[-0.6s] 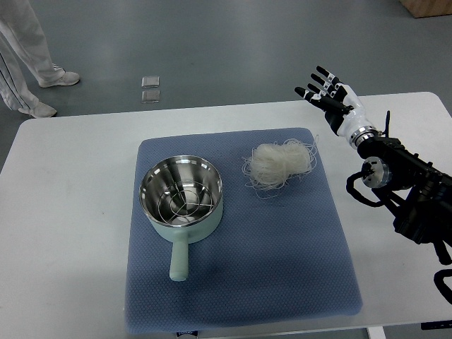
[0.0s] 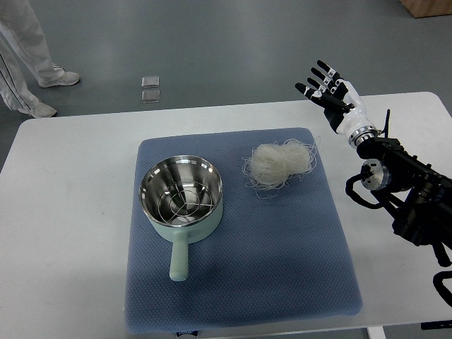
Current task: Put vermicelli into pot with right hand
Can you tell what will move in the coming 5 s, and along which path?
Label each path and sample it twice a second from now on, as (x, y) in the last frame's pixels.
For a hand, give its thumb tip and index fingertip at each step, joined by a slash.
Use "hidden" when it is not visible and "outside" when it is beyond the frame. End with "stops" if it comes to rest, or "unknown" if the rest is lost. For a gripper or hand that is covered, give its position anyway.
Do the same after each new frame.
white vermicelli bundle: (280, 164) (280, 164) (280, 164) (280, 164) (280, 164) (279, 162) (277, 153) (274, 144) (260, 130) (205, 110) (168, 155)
five-fingered robot hand: (297, 85)/(319, 62) (291, 86)/(312, 62) (286, 87)/(305, 61) (274, 94)/(285, 60) (259, 119)/(237, 76) (263, 162)/(226, 133) (267, 154)/(237, 129) (270, 147)/(247, 124) (262, 134)/(244, 112) (206, 116)/(186, 87) (174, 156)/(145, 129)

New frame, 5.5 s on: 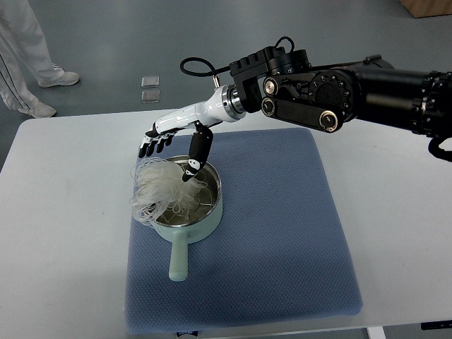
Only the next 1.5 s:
five-fingered robot hand: (184, 179)/(140, 156) (193, 152)/(159, 123) (237, 91)/(237, 54) (295, 89)/(316, 66)

